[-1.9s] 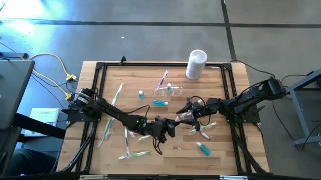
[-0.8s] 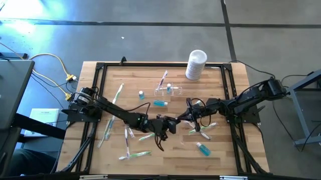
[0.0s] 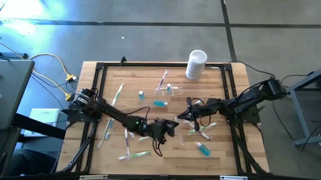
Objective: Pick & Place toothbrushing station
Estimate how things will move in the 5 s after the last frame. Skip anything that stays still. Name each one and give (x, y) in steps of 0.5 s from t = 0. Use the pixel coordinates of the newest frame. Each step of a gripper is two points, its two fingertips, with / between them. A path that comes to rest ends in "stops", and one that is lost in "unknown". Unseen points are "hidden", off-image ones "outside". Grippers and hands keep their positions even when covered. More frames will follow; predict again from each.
wrapped purple toothbrush: (179, 129) (174, 116) (182, 102) (183, 83) (179, 83) (176, 83) (174, 83) stops
robot's left gripper: (179, 124)/(177, 123) (171, 117)/(168, 117) (148, 106)/(146, 112) (139, 101)/(138, 107) (134, 103)/(134, 108) (136, 104)/(136, 109) (136, 104)/(136, 109) (135, 105)/(134, 110) (136, 106)/(136, 111) (139, 107)/(139, 112) (139, 108)/(139, 113)
robot's right gripper: (177, 117)/(177, 117) (178, 111)/(178, 111) (188, 92)/(188, 92) (188, 75)/(188, 75) (182, 72)/(182, 72) (176, 75)/(176, 74) (174, 77)/(177, 73) (180, 81)/(184, 75) (197, 103)/(199, 97) (199, 110)/(200, 104) (201, 113)/(203, 108)

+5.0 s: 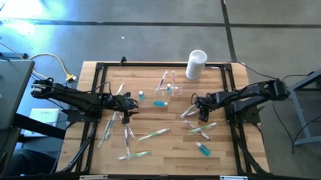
wrapped purple toothbrush: (198, 111) (197, 108) (189, 108) (175, 110) (162, 109) (155, 107) (152, 107) stops
wrapped green toothbrush: (191, 109) (190, 102) stops
robot's left gripper: (139, 108)/(139, 113) (140, 107)/(140, 112) (144, 108)/(143, 113) (147, 105)/(147, 108) (148, 105)/(147, 107) (148, 108)/(148, 110) (149, 109)/(149, 110) (150, 109)/(149, 111) stops
robot's right gripper: (201, 113)/(203, 108) (201, 110)/(201, 110) (194, 110)/(194, 109) (176, 109)/(176, 108) (162, 107)/(162, 107) (154, 104)/(154, 104) (154, 105)/(154, 105) (153, 103)/(153, 103) (153, 104)/(153, 104) (153, 104)/(153, 104) (154, 107)/(153, 105)

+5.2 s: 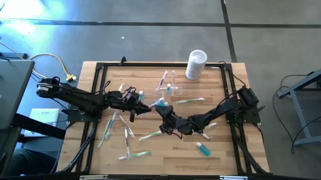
wrapped purple toothbrush: (152, 106) (152, 106) (153, 106) (153, 105) (154, 104) (155, 104) (158, 104) (160, 104) (160, 104) (161, 105) (165, 101)
robot's left gripper: (151, 110)/(151, 110) (152, 107)/(152, 107) (151, 109)/(151, 110) (152, 108)/(151, 108) (154, 106)/(154, 107) (156, 106)/(156, 107) (156, 105)/(156, 106) (160, 106)/(160, 106) (159, 106)/(160, 107) (159, 107)/(159, 110) (158, 103)/(158, 111)
robot's right gripper: (157, 108)/(156, 105) (165, 100)/(166, 98) (177, 103)/(178, 99) (166, 110)/(167, 106) (165, 105)/(165, 102) (164, 106)/(165, 101) (165, 106)/(165, 98) (164, 105)/(165, 98) (164, 103)/(165, 100) (164, 102)/(165, 102) (168, 99)/(168, 99)

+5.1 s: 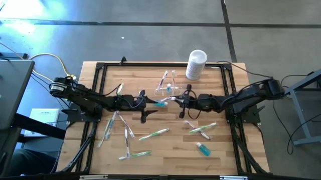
wrapped purple toothbrush: (166, 100) (171, 93) (177, 87) (179, 84) (178, 85) (178, 85) stops
robot's left gripper: (158, 103)/(158, 111) (158, 109)/(157, 116) (157, 109)/(156, 117) (157, 109)/(156, 117) (157, 109)/(156, 117) (157, 109)/(156, 117) (156, 109)/(155, 117) (142, 111)/(141, 118) (134, 122)/(132, 129) (128, 117)/(125, 124) (125, 118)/(122, 125)
robot's right gripper: (170, 98)/(171, 97) (185, 82)/(185, 81) (183, 77)/(184, 77) (180, 78)/(181, 78) (179, 78)/(181, 76) (176, 76)/(181, 70) (171, 81)/(175, 74) (168, 107)/(169, 98) (169, 110)/(169, 101) stops

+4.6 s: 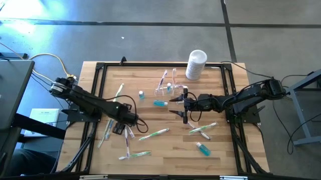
wrapped purple toothbrush: (127, 127) (127, 126) (127, 125) hidden (154, 110) (161, 88) (161, 85) (161, 84) (159, 83) stops
robot's left gripper: (127, 118)/(124, 125) (125, 119)/(122, 124) (124, 122)/(123, 122) (137, 123)/(137, 123) (155, 109)/(155, 110) (161, 88)/(161, 88) (160, 83)/(160, 83) (160, 85)/(160, 86) (159, 84)/(161, 87) (158, 83)/(161, 87) (156, 79)/(159, 83)

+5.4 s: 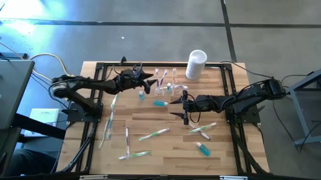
small blue mouthwash bottle: (141, 95) (141, 95) (141, 95) (143, 97) (145, 100) (145, 102) (145, 102) (145, 102) (146, 102) (146, 103) (148, 105)
robot's left gripper: (153, 75)/(157, 79) (139, 86)/(141, 92) (139, 89)/(139, 96) (142, 91)/(143, 97) (142, 90)/(143, 97) (139, 96)/(139, 103) (142, 95)/(141, 102) (143, 96)/(141, 102) (143, 99)/(142, 102) (139, 101)/(139, 104) (145, 95)/(143, 97)

